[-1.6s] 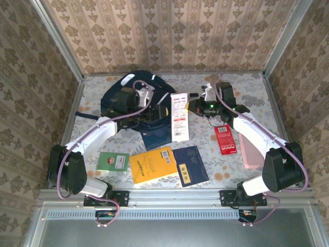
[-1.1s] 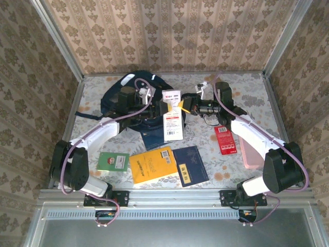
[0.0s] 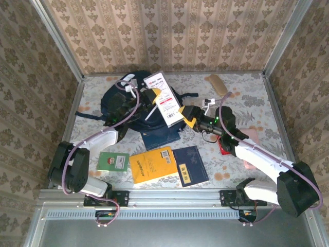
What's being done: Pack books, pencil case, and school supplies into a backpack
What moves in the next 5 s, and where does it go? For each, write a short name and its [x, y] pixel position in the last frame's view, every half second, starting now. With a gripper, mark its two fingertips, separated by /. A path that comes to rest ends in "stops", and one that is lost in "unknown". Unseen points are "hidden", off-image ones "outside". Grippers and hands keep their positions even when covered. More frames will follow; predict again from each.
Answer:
white printed stationery pack: [164, 99] [175, 100] [186, 101] [193, 105] [195, 111] [192, 110] [188, 110] [186, 109] [186, 108] [184, 115] [186, 115]
left gripper: [161, 91]/[160, 93] [161, 90]/[160, 92] [162, 88]/[161, 92] [163, 90]/[162, 94] [167, 97]/[166, 99] [162, 92]/[161, 94] [157, 88]/[157, 90] [152, 83]/[151, 86] [144, 79]/[143, 81] [144, 66]/[144, 68] [161, 92]/[160, 95]
right gripper: [178, 110]/[188, 124] [185, 109]/[191, 119] [192, 109]/[195, 114] [197, 111]/[198, 114] [199, 118]/[200, 120] [197, 116]/[198, 118] [194, 115]/[195, 117] [191, 113]/[192, 115] [192, 112]/[193, 114] [188, 118]/[189, 120] [189, 119]/[190, 121]

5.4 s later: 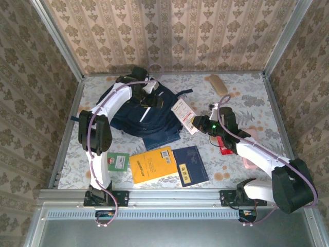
navy backpack: [140, 107] [140, 107] [142, 107] [143, 105] [143, 105] [157, 108] [157, 106] [152, 107] [152, 111] [152, 114] [152, 114]
white printed stationery pack: [186, 116] [186, 117] [187, 117] [195, 110] [184, 114] [164, 105] [161, 105] [159, 105] hidden hidden hidden
red stationery pack: [225, 139] [225, 139] [225, 139] [225, 139] [225, 139] [225, 139] [225, 139] [225, 139] [225, 140] [222, 140] [210, 142]
left gripper: [162, 102]/[161, 107] [158, 99]/[157, 102] [160, 104]/[159, 106] [151, 91]/[151, 93] [150, 83]/[150, 85] [159, 82]/[159, 84] [154, 79]/[154, 81] [154, 83]/[154, 85] [160, 96]/[160, 98] [165, 106]/[165, 107] [166, 105]/[166, 107]
right gripper: [190, 120]/[191, 122] [190, 121]/[191, 123] [191, 120]/[192, 123] [199, 117]/[200, 119] [189, 117]/[190, 119] [170, 110]/[171, 112] [167, 111]/[168, 114] [171, 114]/[173, 117] [195, 124]/[206, 131] [213, 132]/[229, 142] [207, 134]/[218, 143]

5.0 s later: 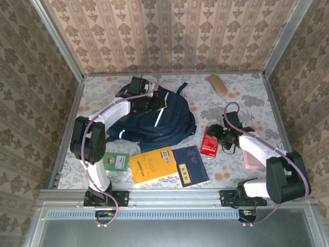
navy backpack: [152, 114] [153, 114] [154, 115] [154, 114] [153, 114] [151, 114] [151, 114] [151, 113] [151, 114] [153, 111] [155, 108]
red stationery pack: [210, 142] [205, 140] [200, 139] [194, 139] [198, 136] [200, 134] [197, 138] [193, 140] [200, 134] [194, 124] [185, 115]
left gripper: [166, 105]/[166, 107] [168, 107]/[168, 108] [170, 108]/[170, 109] [171, 109]/[171, 111] [168, 107]/[167, 108] [166, 106]/[165, 108] [166, 107]/[166, 109] [166, 107]/[166, 109] [166, 103]/[165, 104] [161, 90]/[160, 92] [158, 82]/[157, 84]
right gripper: [207, 134]/[218, 143] [205, 133]/[215, 142] [203, 132]/[212, 140] [200, 135]/[205, 139] [205, 132]/[210, 137] [200, 125]/[202, 130] [198, 129]/[200, 133] [193, 133]/[195, 137] [200, 129]/[203, 132] [194, 119]/[196, 122] [185, 111]/[186, 114]

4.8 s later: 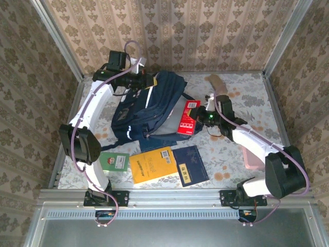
red stationery pack: [189, 117] [179, 111] [172, 107] hidden hidden hidden hidden hidden hidden hidden hidden
pink pencil case: [251, 149] [251, 149] [251, 149] [251, 149] [252, 149] [249, 149] [240, 149] [232, 150] [229, 150] [229, 150] [222, 149]
left gripper: [157, 82]/[156, 84] [159, 80]/[158, 82] [159, 79]/[158, 81] [155, 82]/[154, 84] [159, 93]/[158, 95] [162, 102]/[162, 104] stops
right gripper: [188, 113]/[190, 115] [179, 109]/[181, 112] [171, 105]/[173, 108] [174, 104]/[176, 109] [204, 114]/[213, 124] [236, 130]/[255, 147] [230, 134]/[249, 151] [224, 137]/[242, 154] [226, 139]/[244, 157] [227, 141]/[243, 161] [214, 145]/[234, 163]

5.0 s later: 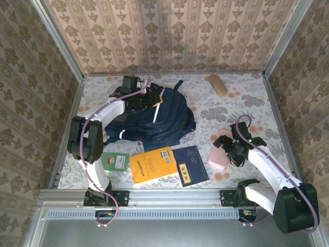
pink pencil case: [222, 149] [222, 149] [222, 149] [222, 149] [222, 148] [218, 140] [202, 129] [198, 127] [196, 124] [194, 123] [193, 122]
left gripper: [162, 100]/[162, 102] [162, 100]/[162, 102] [163, 101]/[162, 103] [163, 101]/[162, 103] [164, 101]/[163, 103] [169, 101]/[167, 104] [187, 107]/[184, 110] [190, 108]/[187, 112] [188, 106]/[185, 109] stops
right gripper: [214, 145]/[234, 163] [214, 143]/[239, 158] [208, 145]/[235, 157] [208, 146]/[235, 158] [208, 146]/[234, 158] [206, 140]/[228, 148] [190, 132]/[209, 135] [187, 130]/[204, 133] [185, 127]/[202, 130] [183, 126]/[201, 129] [181, 126]/[200, 129]

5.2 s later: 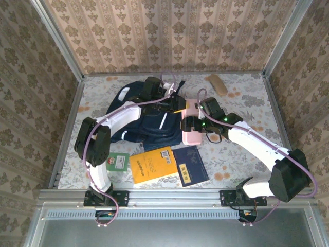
pink pencil case: [192, 122] [192, 122] [190, 118] [187, 103] [187, 97] [189, 95] [198, 99] [203, 107] [206, 113] [204, 115] [203, 119]
left gripper: [188, 107]/[186, 110] [190, 108]/[188, 110] [186, 104]/[184, 107] [177, 91]/[175, 95] [176, 86]/[174, 90] [176, 85]/[175, 91] [173, 89]/[171, 94] [173, 100]/[171, 104] [176, 110]/[174, 113] [172, 112]/[171, 114] [167, 102]/[166, 104]
right gripper: [180, 125]/[199, 128] [180, 125]/[200, 129] [196, 117]/[208, 124] [200, 107]/[209, 127] [199, 102]/[204, 123] [198, 102]/[202, 116] [205, 105]/[208, 115] [209, 113]/[212, 120] [211, 118]/[214, 125] [210, 120]/[213, 127] [209, 123]/[212, 130]

